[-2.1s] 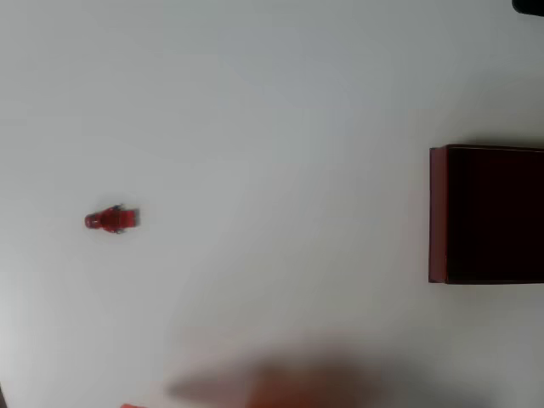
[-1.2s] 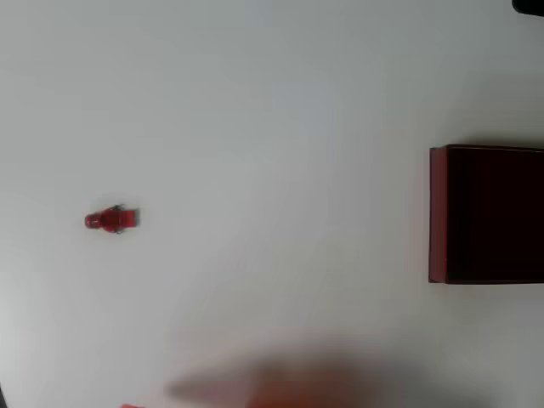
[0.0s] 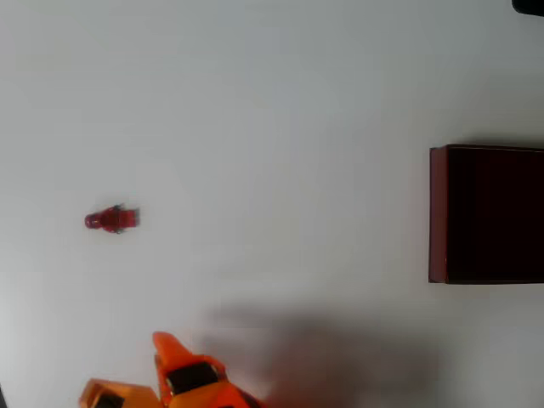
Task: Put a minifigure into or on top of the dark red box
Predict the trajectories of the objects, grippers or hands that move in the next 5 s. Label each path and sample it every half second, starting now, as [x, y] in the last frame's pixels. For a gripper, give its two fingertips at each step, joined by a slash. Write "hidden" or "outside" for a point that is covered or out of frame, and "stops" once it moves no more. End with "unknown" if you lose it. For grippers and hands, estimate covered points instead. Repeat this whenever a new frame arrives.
gripper: [159, 354]/[157, 340] [159, 351]/[155, 321] [158, 324]/[152, 287] [128, 308]/[124, 270] [96, 305]/[91, 269] [99, 326]/[95, 289] [61, 282]/[53, 249] [92, 249]/[87, 216] [111, 235]/[112, 201] [108, 230]/[108, 197] [114, 240]/[112, 208]

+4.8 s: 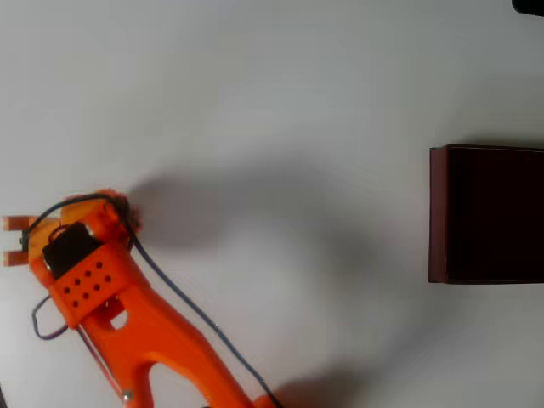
gripper: [114, 237]/[114, 204] [117, 240]/[115, 207] [125, 235]/[123, 203] [130, 231]/[129, 201] [131, 236]/[130, 214] [128, 238]/[128, 223] [131, 241]/[130, 232] [138, 254]/[138, 245] [250, 282]/[255, 273] [412, 250]/[421, 244] [502, 239]/[511, 236]

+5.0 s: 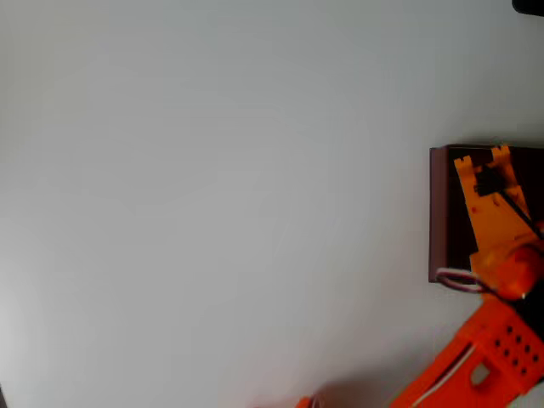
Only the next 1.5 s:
gripper: [502, 239]/[511, 236] [487, 237]/[505, 231] [357, 210]/[370, 183] [124, 318]/[115, 307]

